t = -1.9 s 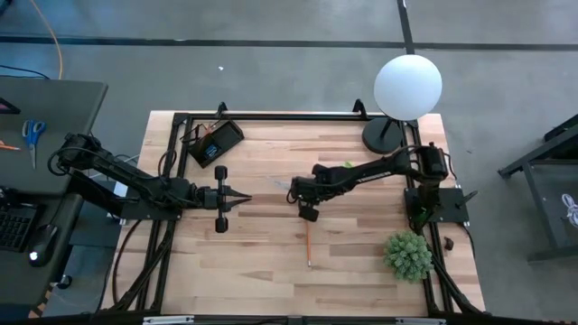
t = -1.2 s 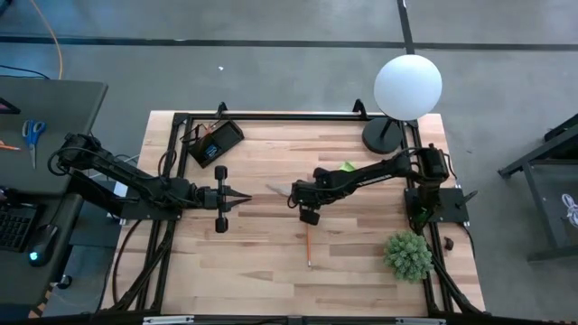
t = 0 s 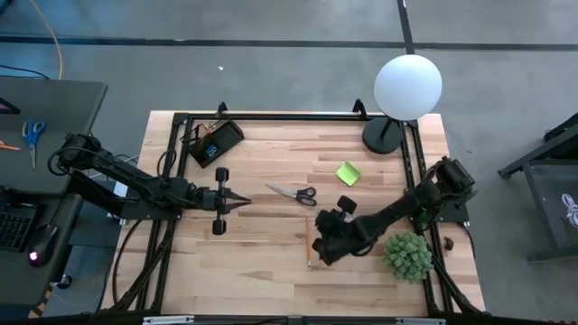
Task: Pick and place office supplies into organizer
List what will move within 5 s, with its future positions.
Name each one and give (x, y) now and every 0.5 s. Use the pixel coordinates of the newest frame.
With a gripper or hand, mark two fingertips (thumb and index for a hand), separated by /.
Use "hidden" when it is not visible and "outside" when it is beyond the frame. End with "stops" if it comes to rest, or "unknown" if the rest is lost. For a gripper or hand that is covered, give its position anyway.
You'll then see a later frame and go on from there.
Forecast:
black-handled scissors: (294, 194) (294, 194) (294, 194) (294, 194) (294, 194) (294, 194) (294, 194) (294, 192) (283, 171) (256, 146) (230, 136)
robot's left gripper: (251, 202)/(251, 203) (274, 211)/(274, 212) (298, 211)/(297, 217) (308, 212)/(307, 217) (310, 203)/(310, 207) (308, 204)/(306, 209) (307, 202)/(306, 207) (305, 204)/(305, 204) (300, 184)/(300, 184) (272, 150)/(272, 150) (256, 148)/(256, 148)
robot's right gripper: (320, 218)/(322, 214) (327, 213)/(330, 209) (336, 211)/(339, 207) (346, 203)/(349, 200) (345, 200)/(348, 197) (345, 201)/(348, 196) (344, 201)/(347, 196) (344, 201)/(347, 197) (349, 205)/(352, 201) (349, 207)/(351, 203) (315, 242)/(314, 237)

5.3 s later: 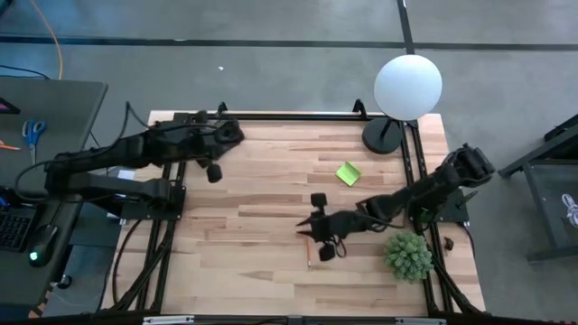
black-handled scissors: (215, 133) (201, 126) (201, 120) (199, 114) (199, 112) (201, 112) (201, 108) (201, 107) (202, 111) (204, 117) (205, 120)
robot's left gripper: (239, 141)/(239, 141) (216, 130)/(216, 130) (216, 122)/(216, 122) (210, 107)/(210, 107) (213, 113)/(213, 113) (214, 112)/(214, 112) (215, 105)/(215, 105) (212, 98)/(212, 98) (213, 104)/(213, 104) (214, 110)/(216, 111) (212, 110)/(218, 114)
robot's right gripper: (298, 233)/(297, 228) (293, 235)/(292, 230) (291, 236)/(290, 231) (293, 236)/(292, 232) (294, 238)/(293, 233) (295, 240)/(294, 236) (297, 247)/(296, 242) stops

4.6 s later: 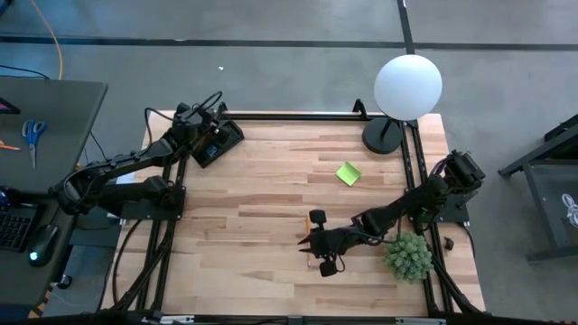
black-handled scissors: (204, 118) (205, 121) (207, 124) hidden hidden hidden hidden (224, 136) (232, 132) (237, 119) (224, 100)
robot's left gripper: (214, 110)/(217, 112) (213, 111)/(219, 115) (228, 119)/(232, 124) (242, 135)/(243, 140) (238, 156)/(238, 159) (239, 147)/(239, 151) (235, 142)/(235, 153) (238, 140)/(238, 145) (243, 147)/(243, 148) (263, 122)/(263, 122) (248, 97)/(248, 97)
robot's right gripper: (299, 250)/(298, 245) (299, 250)/(298, 245) (298, 245)/(297, 240) (300, 242)/(299, 237) (302, 242)/(301, 237) (307, 240)/(306, 236) (296, 239)/(295, 235) (295, 234)/(293, 229) stops

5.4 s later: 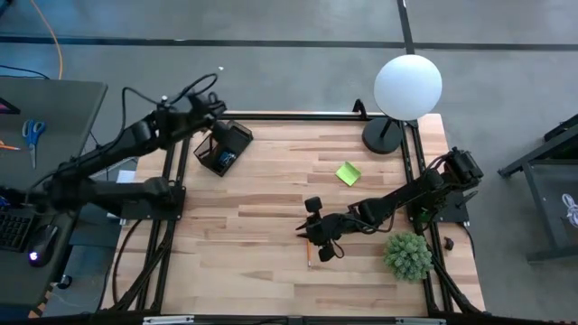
black-handled scissors: (208, 110) (204, 117) (207, 129) (210, 135) (213, 138) stops
green sticky note pad: (349, 173) (349, 173) (349, 173) (349, 173) (349, 173) (349, 173) (349, 173) (347, 173) (346, 173) (341, 174) (325, 184)
robot's left gripper: (225, 107)/(225, 107) (216, 112)/(216, 112) (217, 123)/(218, 123) (216, 130)/(221, 133) (235, 143)/(237, 147) (260, 185)/(260, 188) (277, 191)/(277, 191) (280, 190)/(280, 190) (274, 194)/(274, 194) stops
robot's right gripper: (297, 235)/(296, 231) (297, 235)/(296, 231) (297, 235)/(296, 231) (297, 235)/(296, 231) (299, 233)/(298, 229) (303, 232)/(303, 228) (316, 216)/(318, 212) (345, 179)/(348, 177) (353, 177)/(361, 171) (349, 175)/(354, 171) (335, 174)/(335, 174)

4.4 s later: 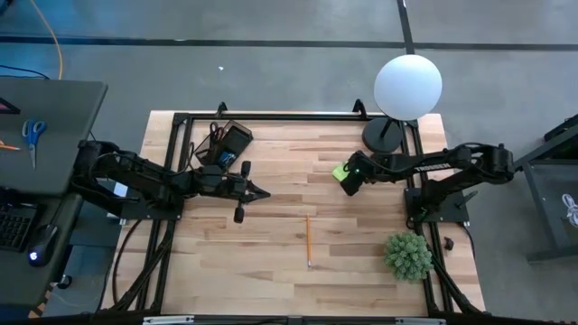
green sticky note pad: (344, 172) (328, 182) (312, 192) (298, 200) (294, 198) (294, 198) (283, 176) (269, 148) (254, 135) (241, 124) hidden
robot's left gripper: (270, 196)/(270, 196) (270, 195)/(270, 195) (277, 192)/(276, 198) (282, 178)/(283, 194) (285, 182)/(286, 197) (288, 179)/(290, 192) (288, 185)/(289, 185) (273, 150)/(273, 150) (250, 129)/(250, 129) (240, 117)/(240, 118) (240, 119)/(240, 119)
robot's right gripper: (349, 176)/(355, 171) (341, 171)/(341, 171) (317, 177)/(317, 177) (307, 192)/(307, 192) (304, 190)/(304, 190) (304, 191)/(304, 191) (303, 195)/(303, 195) (324, 189)/(325, 187) (333, 177)/(336, 175) (340, 172)/(342, 171) (335, 175)/(336, 174)

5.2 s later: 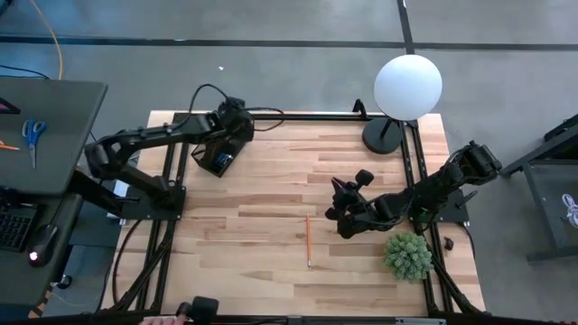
human hand: (190, 323)/(182, 315) (192, 323)/(186, 313) (199, 323)/(193, 312) (201, 322)/(196, 311) (202, 322)/(197, 311) outside outside outside (199, 322)/(191, 310) outside outside
robot's left gripper: (240, 122)/(240, 122) (233, 133)/(233, 133) (238, 139)/(234, 143) (237, 131)/(233, 136) (238, 128)/(237, 129) (227, 138)/(227, 138) (228, 141)/(228, 141) (232, 134)/(232, 134) (237, 127)/(237, 127) (242, 121)/(242, 121) (255, 135)/(255, 135)
robot's right gripper: (332, 179)/(333, 178) (331, 181)/(332, 180) (331, 182)/(331, 181) (330, 182)/(331, 181) (330, 182)/(331, 181) (330, 183)/(331, 182) (329, 183)/(330, 182) (329, 184)/(330, 183) (329, 184)/(330, 183) (330, 184)/(330, 183) (329, 190)/(330, 189)

